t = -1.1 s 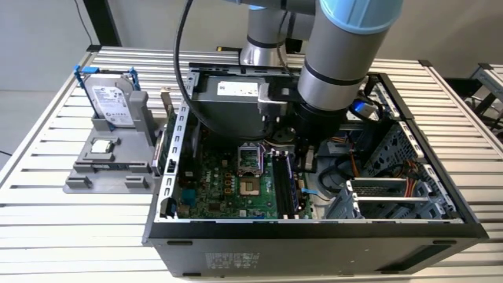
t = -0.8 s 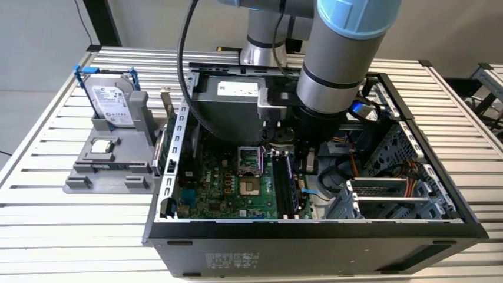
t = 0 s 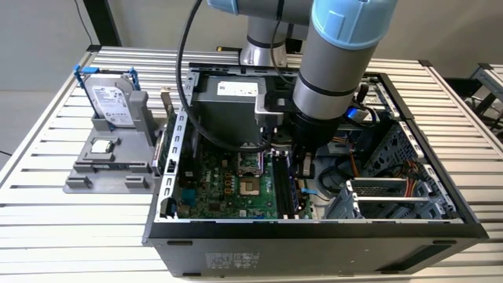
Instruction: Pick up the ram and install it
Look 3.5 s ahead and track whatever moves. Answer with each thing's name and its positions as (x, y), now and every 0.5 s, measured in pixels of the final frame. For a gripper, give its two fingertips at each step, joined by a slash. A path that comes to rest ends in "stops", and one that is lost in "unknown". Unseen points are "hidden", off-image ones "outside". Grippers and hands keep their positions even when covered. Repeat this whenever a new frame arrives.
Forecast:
gripper: (294, 174)/(294, 174) (293, 175)/(293, 175) (292, 178)/(292, 178) (292, 179)/(292, 179) (294, 173)/(294, 173) (297, 166)/(297, 166) (299, 158)/(299, 158) (302, 150)/(302, 150)

